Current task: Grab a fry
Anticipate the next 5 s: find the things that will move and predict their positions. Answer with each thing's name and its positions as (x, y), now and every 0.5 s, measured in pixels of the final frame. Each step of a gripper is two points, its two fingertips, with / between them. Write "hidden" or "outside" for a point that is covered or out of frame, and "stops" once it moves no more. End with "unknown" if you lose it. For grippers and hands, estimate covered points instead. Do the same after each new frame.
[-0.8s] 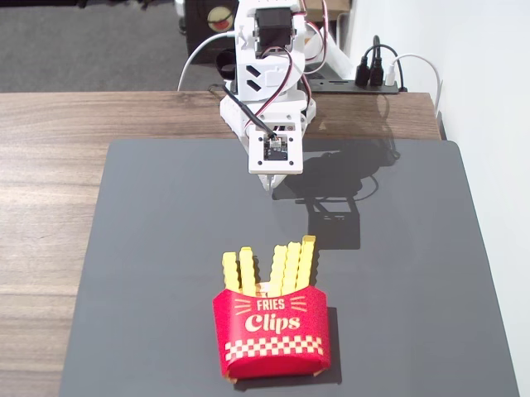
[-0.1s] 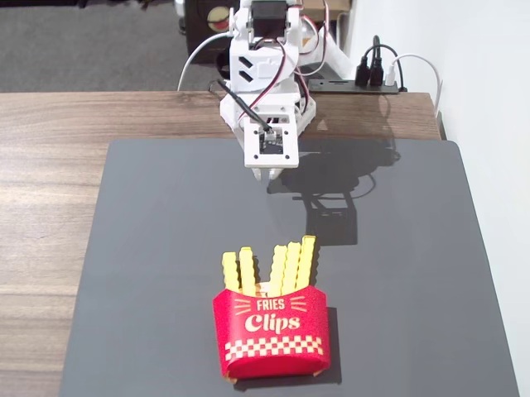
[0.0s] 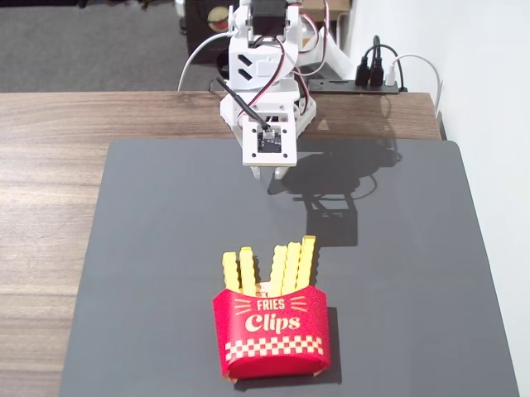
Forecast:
yellow crinkle fry: (303, 279) (303, 279) (303, 279) (303, 279) (303, 279) (303, 279) (303, 277) (300, 258) (292, 226) (273, 189) (253, 152)
gripper: (260, 179)/(273, 179) (261, 181)/(300, 181) (287, 202)/(341, 204) (295, 232)/(347, 234) (296, 249)/(336, 250) (298, 251)/(317, 252) (301, 251)/(307, 251) (305, 230)/(311, 230) (291, 183)/(297, 184) (267, 142)/(273, 142) (250, 122)/(256, 122)

